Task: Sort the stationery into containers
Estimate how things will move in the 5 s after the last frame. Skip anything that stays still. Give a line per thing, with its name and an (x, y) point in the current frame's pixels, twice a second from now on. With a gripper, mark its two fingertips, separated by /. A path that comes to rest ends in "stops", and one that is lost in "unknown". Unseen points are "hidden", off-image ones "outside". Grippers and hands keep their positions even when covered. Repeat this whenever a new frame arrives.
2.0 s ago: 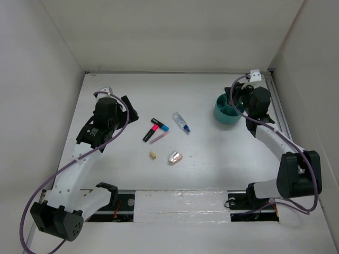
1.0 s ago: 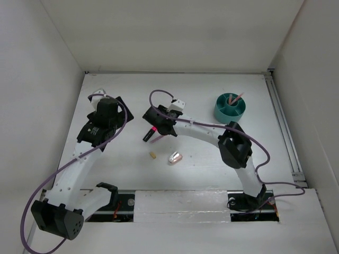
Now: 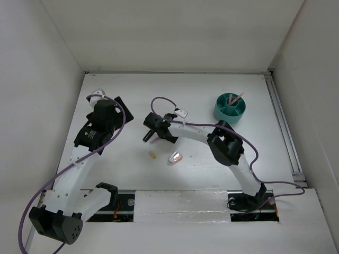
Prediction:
thin pink pen: (159, 138) (164, 142) (169, 141) (213, 100) (237, 91) (236, 99) (234, 102) (232, 104) hidden hidden hidden
robot's left gripper: (110, 123)/(128, 112) (110, 123)/(128, 112) (110, 122)/(128, 112) (110, 122)/(129, 112) (112, 121)/(131, 112) (114, 121)/(133, 112) (116, 120)/(134, 112) (116, 120)/(135, 112) (116, 120)/(135, 112) (121, 123)/(139, 115) (134, 131)/(152, 126)
robot's right gripper: (166, 131)/(175, 137) (170, 134)/(172, 135) (174, 132)/(175, 133) (213, 85)/(215, 85) (235, 71)/(236, 71) (232, 80)/(234, 80) (231, 86)/(233, 86) (231, 88)/(234, 88) (221, 87)/(235, 85) (196, 93)/(212, 89) (181, 116)/(195, 109)

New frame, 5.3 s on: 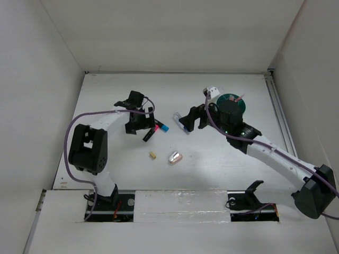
black highlighter with pink cap: (150, 133) (149, 133) (147, 132) hidden hidden (142, 124) (142, 124) (142, 124) (139, 120) (142, 114) (148, 112)
robot's left gripper: (137, 133)/(154, 129) (135, 137)/(151, 135) (135, 136)/(150, 135) (143, 135)/(143, 135) (142, 135)/(145, 135) (134, 136)/(149, 134) (137, 130)/(149, 128) (141, 130)/(144, 129) (136, 120)/(139, 119) (142, 119)/(145, 118) (148, 119)/(151, 119)
robot's right gripper: (179, 119)/(193, 111) (180, 121)/(192, 112) (180, 123)/(191, 113) (181, 122)/(193, 112) (182, 122)/(194, 112) (182, 122)/(194, 113) (183, 122)/(195, 112) (184, 123)/(195, 113) (183, 122)/(195, 113) (174, 121)/(185, 115) (157, 98)/(168, 98)

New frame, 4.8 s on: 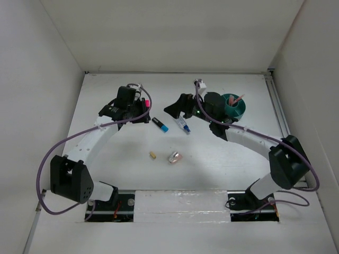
black highlighter with pink cap: (147, 112) (149, 112) (149, 111) (168, 97) (219, 84) (232, 85) (241, 83) (244, 83) (240, 88) (237, 92) (236, 94)
robot's left gripper: (146, 118)/(149, 118) (149, 118)/(152, 118) (149, 118)/(152, 118) (137, 117)/(155, 116) (132, 118)/(151, 116) (132, 118)/(151, 116) (133, 119)/(152, 116) stops
robot's right gripper: (164, 109)/(175, 107) (148, 100)/(157, 101) (146, 106)/(147, 106) (163, 92)/(165, 92) (228, 77)/(230, 77) (234, 79)/(237, 79) (248, 74)/(250, 74) (242, 80)/(243, 80) (239, 84)/(241, 84) (237, 87)/(239, 87) (236, 89)/(238, 89)

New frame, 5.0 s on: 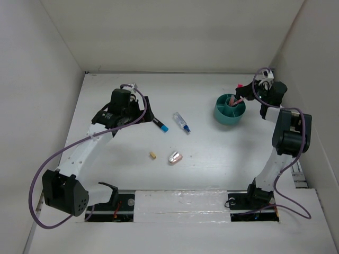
black highlighter with pink cap: (236, 94) (230, 100) (230, 102) hidden (230, 102) (230, 102) hidden hidden hidden (230, 102) (230, 102)
black highlighter with blue cap: (160, 125) (160, 125) (160, 125) (160, 125) (160, 125) (160, 125) (159, 126) (158, 123) (157, 112) (159, 106) (160, 106)
robot's left gripper: (135, 119)/(154, 116) (135, 119)/(154, 116) (138, 121)/(156, 116) (141, 120)/(156, 110) (147, 121)/(162, 110) (146, 125)/(159, 116) (151, 125)/(157, 121) (155, 123)/(157, 122) (153, 101)/(156, 100) (157, 99)/(160, 98) (159, 98)/(162, 97)
robot's right gripper: (236, 89)/(238, 89) (235, 89)/(238, 89) (241, 72)/(250, 73) (200, 72)/(217, 73) (207, 78)/(226, 78) (203, 83)/(221, 82) (204, 84)/(222, 83) (200, 87)/(216, 83) (182, 101)/(193, 96) (159, 112)/(168, 106) (155, 108)/(163, 104)

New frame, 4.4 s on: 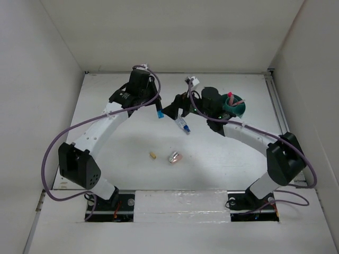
black highlighter with blue cap: (158, 106) (160, 106) (161, 105) (169, 101) (212, 79) (246, 76) (241, 86) (240, 90) (239, 93) stops
robot's left gripper: (157, 99)/(160, 98) (158, 97)/(161, 96) (159, 97)/(162, 96) (150, 97)/(168, 93) (134, 99)/(154, 95) (139, 107)/(158, 105) stops
robot's right gripper: (161, 110)/(171, 104) (155, 110)/(163, 106) (156, 103)/(159, 102) (160, 100)/(162, 100) (207, 76)/(208, 76) (243, 74)/(245, 74) (239, 82)/(240, 82) (237, 89)/(238, 88) (236, 91)/(237, 90) stops

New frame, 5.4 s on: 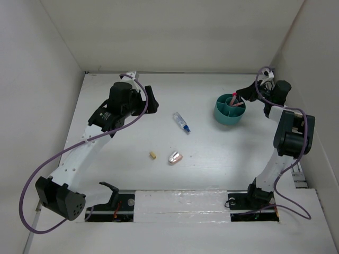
robot's left gripper: (138, 105)/(158, 104) (137, 105)/(157, 104) (127, 107)/(148, 102) (125, 111)/(145, 106) (124, 112)/(143, 106) (118, 116)/(137, 107) (113, 116)/(131, 107) (113, 116)/(131, 107) (112, 115)/(131, 106) (114, 114)/(133, 105) (116, 113)/(135, 104)
robot's right gripper: (237, 91)/(239, 90) (237, 85)/(246, 84) (217, 44)/(235, 47) (192, 81)/(209, 80) (183, 122)/(200, 117) (166, 147)/(180, 139) (153, 158)/(163, 151) (149, 156)/(156, 151) (153, 154)/(153, 154) (168, 119)/(170, 119) (210, 79)/(212, 80)

